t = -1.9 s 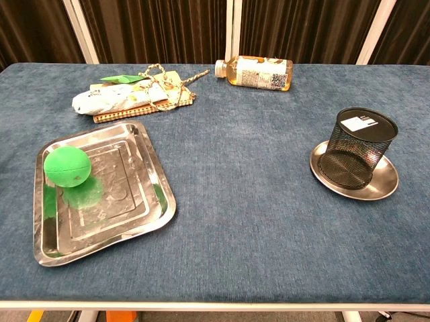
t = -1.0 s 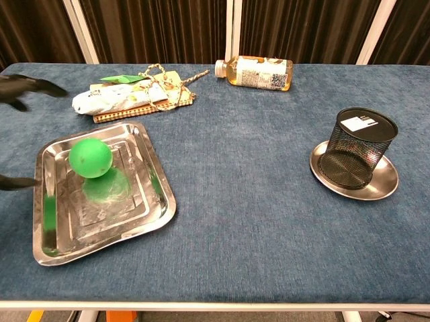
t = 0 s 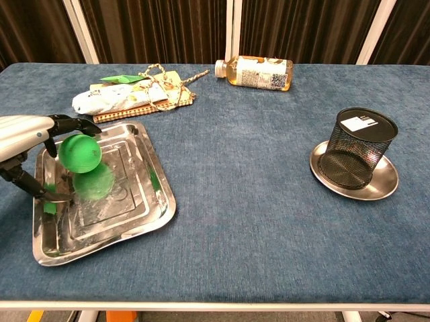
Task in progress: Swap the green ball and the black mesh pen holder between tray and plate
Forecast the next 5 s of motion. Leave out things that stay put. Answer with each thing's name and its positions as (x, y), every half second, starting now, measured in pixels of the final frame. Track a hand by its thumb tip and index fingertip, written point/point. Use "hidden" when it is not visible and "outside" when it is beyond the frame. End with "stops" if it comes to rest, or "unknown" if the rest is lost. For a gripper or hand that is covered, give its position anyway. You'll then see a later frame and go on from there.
green ball: (80, 154) (81, 164) (92, 151) (188, 149) (229, 168) (232, 179) stops
black mesh pen holder: (357, 148) (357, 148) (357, 148) (357, 148) (357, 148) (357, 148) (357, 148) (357, 148) (357, 148) (357, 142) (338, 101)
left robot hand: (73, 198)/(101, 132) (81, 184)/(99, 147) (93, 173)/(108, 134) (183, 173)/(205, 133) (227, 191)/(248, 153) (229, 202)/(253, 162) (226, 202)/(260, 146) outside outside outside outside
right robot hand: outside outside outside outside outside outside outside outside outside (373, 154)/(345, 88) (353, 115)/(327, 56)

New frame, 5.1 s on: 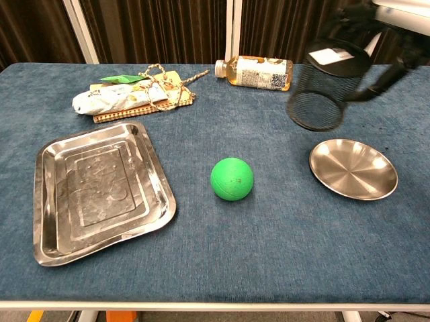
green ball: (232, 179) (232, 179) (232, 179) (232, 179) (232, 179) (232, 179) (233, 179) (249, 170) (328, 166) (361, 164) (352, 165)
black mesh pen holder: (328, 85) (228, 97) (219, 110) (215, 113) stops
right robot hand: (343, 99)/(317, 38) (238, 108)/(214, 58) (223, 115)/(197, 50) (254, 134)/(208, 48) (256, 179)/(206, 99) (247, 201)/(199, 137) (237, 200)/(207, 165) (252, 191)/(226, 159) (329, 184)/(307, 153) (367, 185)/(340, 126) outside

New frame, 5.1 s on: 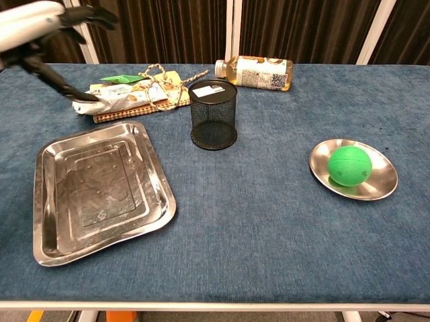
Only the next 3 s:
green ball: (349, 166) (343, 162) (351, 158) (352, 158) (342, 154) (337, 160) (340, 164)
black mesh pen holder: (214, 114) (214, 114) (214, 114) (210, 113) (148, 99) (81, 144) (93, 148)
left robot hand: (99, 100)/(118, 21) (168, 121)/(195, 56) (204, 127)/(236, 69) (207, 119)/(230, 80) (142, 107)/(168, 64) (74, 154)/(100, 103) (64, 160)/(90, 81)

